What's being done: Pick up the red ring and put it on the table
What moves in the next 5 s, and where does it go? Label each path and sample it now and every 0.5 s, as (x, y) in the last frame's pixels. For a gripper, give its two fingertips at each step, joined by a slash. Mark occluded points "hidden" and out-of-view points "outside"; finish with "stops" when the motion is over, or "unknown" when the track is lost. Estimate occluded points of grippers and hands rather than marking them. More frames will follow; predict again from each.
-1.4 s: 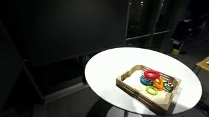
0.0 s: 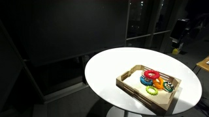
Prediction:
gripper: (192, 39)/(176, 47) (189, 40)/(173, 46) (185, 44)/(170, 48) (182, 45)/(167, 49) (182, 45)/(167, 49) (181, 50)/(166, 54) (173, 55)/(160, 59) (164, 53)/(153, 57) (163, 53)/(153, 56) (162, 56)/(152, 60) (156, 60)/(147, 64)

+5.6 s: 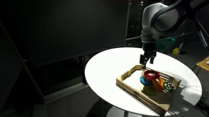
clear ring with beads: (147, 76) (147, 76) (147, 76) (147, 77) (147, 77) (146, 75) (145, 74) (145, 74) (144, 74) (144, 74) (142, 74)
gripper: (152, 64)/(144, 69) (151, 67)/(145, 73) (152, 70)/(146, 76) (151, 72)/(145, 79) (149, 74)/(145, 79) (149, 76)/(147, 78) (148, 77)/(147, 77) (149, 74)/(145, 79) (150, 72)/(145, 79) (150, 73)/(144, 80) (149, 76)/(145, 82)

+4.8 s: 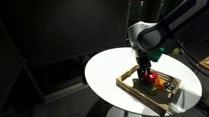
red ring: (150, 77) (150, 76) (149, 75) (148, 72) (149, 66) (155, 60) (162, 58) (167, 61) (168, 65) (168, 71) (168, 74)
gripper: (150, 74)/(145, 81) (149, 78)/(146, 81) (149, 77)/(147, 80) (146, 74)/(145, 76) (147, 67)/(145, 69) (152, 61)/(150, 63) (160, 59)/(157, 60) (165, 62)/(161, 63) (166, 65)/(162, 66) (168, 68)/(162, 69) (171, 66)/(158, 68)

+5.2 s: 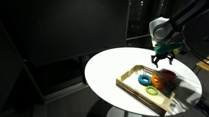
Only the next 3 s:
gripper: (171, 64)/(158, 67) (169, 59)/(158, 63) (167, 56)/(157, 60) (166, 53)/(157, 56) (170, 47)/(162, 50) (173, 42)/(164, 45) (174, 42)/(165, 45)

